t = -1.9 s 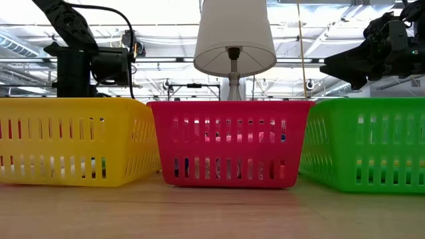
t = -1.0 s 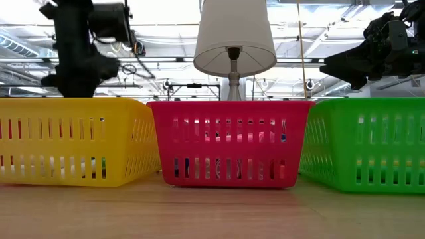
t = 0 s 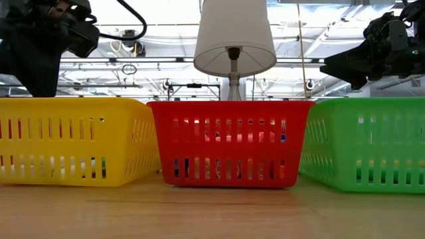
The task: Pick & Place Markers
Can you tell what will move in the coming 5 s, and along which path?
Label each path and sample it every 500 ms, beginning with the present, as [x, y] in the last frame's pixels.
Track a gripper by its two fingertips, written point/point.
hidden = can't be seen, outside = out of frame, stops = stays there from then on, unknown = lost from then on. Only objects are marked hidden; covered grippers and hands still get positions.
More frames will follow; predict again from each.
robot's left gripper: [47, 101]/[52, 96] [47, 101]/[52, 96] [82, 114]/[88, 113] [82, 145]/[93, 144] [77, 147]/[94, 146] [73, 160]/[88, 161] [69, 155]/[79, 157] [84, 150]/[94, 150] [98, 146]/[106, 146] [99, 156]/[107, 157] [95, 157]/[100, 158]

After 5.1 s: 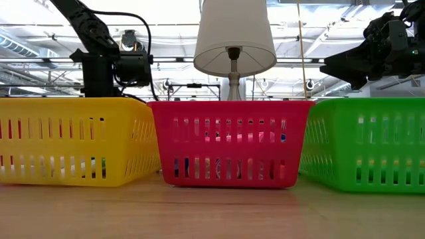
robot's left gripper: [96, 157]/[99, 158] [96, 158]/[99, 158] [96, 158]/[99, 158] [97, 158]/[99, 158] [97, 158]/[99, 158] [83, 141]/[85, 142] [87, 106]/[89, 105] [33, 91]/[37, 88] [37, 87]/[38, 87] [46, 99]/[48, 100] [58, 130]/[61, 133]

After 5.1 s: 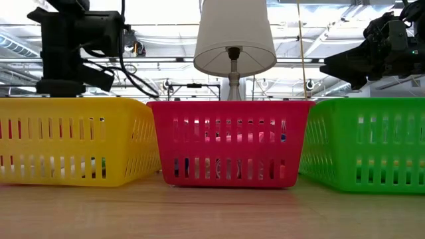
white marker with pink cap: hidden hidden hidden hidden hidden hidden [54, 84] [35, 82] hidden hidden hidden
robot's left gripper: [64, 132]/[61, 136] [72, 148]/[68, 149] [63, 159]/[61, 161] [72, 159]/[72, 159] [79, 150]/[81, 150] [103, 108]/[104, 108] [63, 90]/[66, 88] [49, 89]/[52, 86] [48, 91]/[55, 84] [91, 95]/[103, 89] [135, 106]/[146, 101]

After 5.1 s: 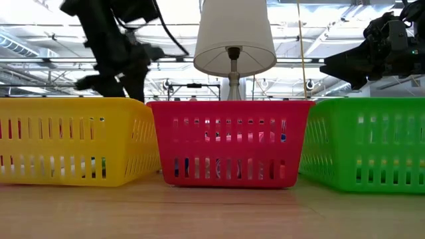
white marker with black cap: hidden hidden hidden hidden hidden hidden hidden hidden hidden [118, 97] [34, 80]
robot's left gripper: [132, 115]/[144, 111] [122, 146]/[136, 146] [107, 150]/[121, 151] [110, 149]/[124, 150] [105, 155]/[119, 156] [104, 156]/[117, 159] [107, 157]/[111, 158] [109, 157]/[112, 158] [112, 154]/[115, 154] [115, 109]/[117, 109] [11, 79]/[14, 78]

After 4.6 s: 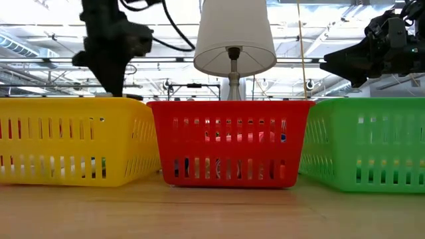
white marker with black cap: [118, 97] [13, 76] [12, 80] [12, 80] hidden hidden hidden hidden hidden hidden hidden
robot's left gripper: [115, 100]/[117, 99] outside/[3, 76] outside/[1, 80] [3, 82]/[10, 82] [6, 84]/[20, 82] [54, 91]/[61, 93] [59, 135]/[59, 135] [67, 146]/[67, 146] [70, 145]/[70, 145] [70, 147]/[70, 147] [71, 158]/[71, 158]

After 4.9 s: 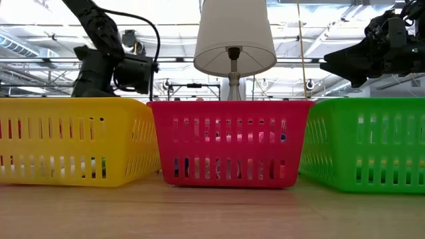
robot's left gripper: [67, 157]/[67, 157] [90, 160]/[90, 160] [112, 159]/[113, 159] [139, 149]/[140, 149] [146, 148]/[148, 147] [126, 153]/[138, 151] [137, 119]/[149, 117] [121, 131]/[134, 131] [123, 154]/[136, 155] [113, 152]/[124, 155] [113, 153]/[124, 156]

